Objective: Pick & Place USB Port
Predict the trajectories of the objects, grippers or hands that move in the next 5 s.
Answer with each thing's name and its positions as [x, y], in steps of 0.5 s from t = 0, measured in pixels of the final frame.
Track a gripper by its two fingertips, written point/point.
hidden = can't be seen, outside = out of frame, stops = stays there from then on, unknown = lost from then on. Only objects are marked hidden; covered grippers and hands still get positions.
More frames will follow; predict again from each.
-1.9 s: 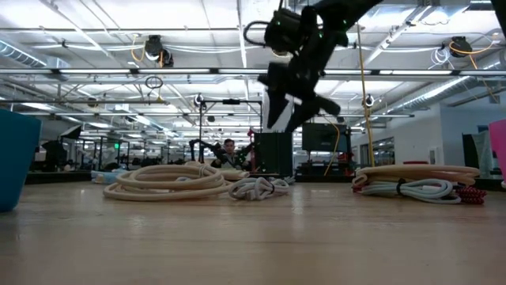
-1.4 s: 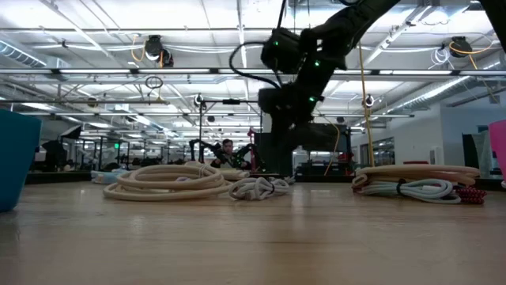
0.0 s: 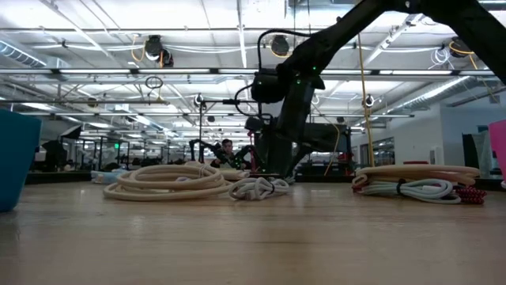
small grey cable bundle: [283, 180] [283, 180] [279, 180] [276, 91] hidden hidden hidden hidden hidden hidden hidden
robot's right gripper: [267, 171]/[283, 176] [277, 183]/[293, 187] [284, 192]/[286, 193] [225, 82]/[225, 83] outside outside outside outside outside outside outside

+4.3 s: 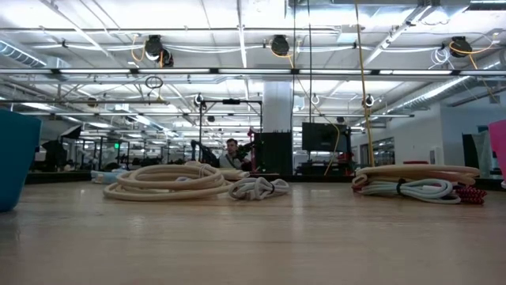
robot's left gripper: outside outside outside outside outside outside [134, 87]/[147, 86] [104, 119]/[123, 122] [86, 151]/[113, 153] [93, 163]/[119, 160] [89, 164]/[116, 162]
robot's right gripper: outside outside outside outside outside [268, 1]/[271, 15] outside outside outside stops

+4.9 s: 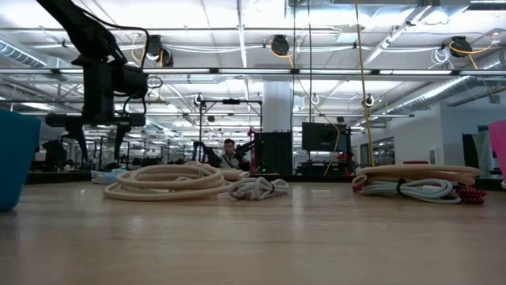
light blue plastic packet: [112, 177] [112, 177] [111, 177] [114, 145] [120, 92] [125, 50] hidden hidden hidden hidden hidden
robot's left gripper: [90, 163]/[117, 161] [90, 174]/[117, 174] [86, 183]/[114, 183] [94, 190]/[98, 189] [110, 164]/[110, 164] [89, 36]/[89, 35] outside outside outside outside outside

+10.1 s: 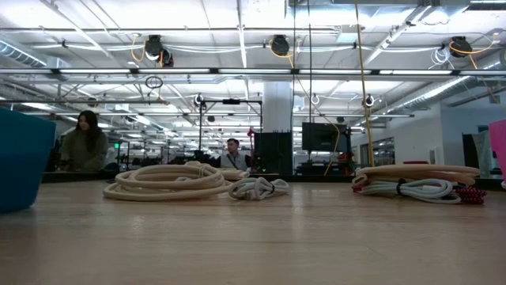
robot's left gripper: outside outside [129, 24]/[160, 3] outside outside [143, 131]/[151, 141] [140, 178]/[170, 180] [175, 144]/[195, 138] [147, 154]/[170, 152] [137, 183]/[164, 184] [175, 170]/[176, 170]

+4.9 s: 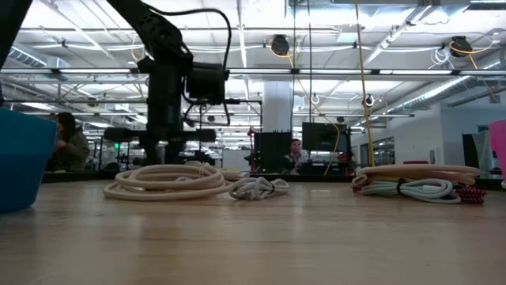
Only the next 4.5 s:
black USB cable: hidden [181, 21] [182, 1] hidden hidden hidden hidden hidden hidden hidden
robot's left gripper: [165, 186]/[167, 186] [219, 32]/[220, 31] outside outside outside outside outside outside outside outside

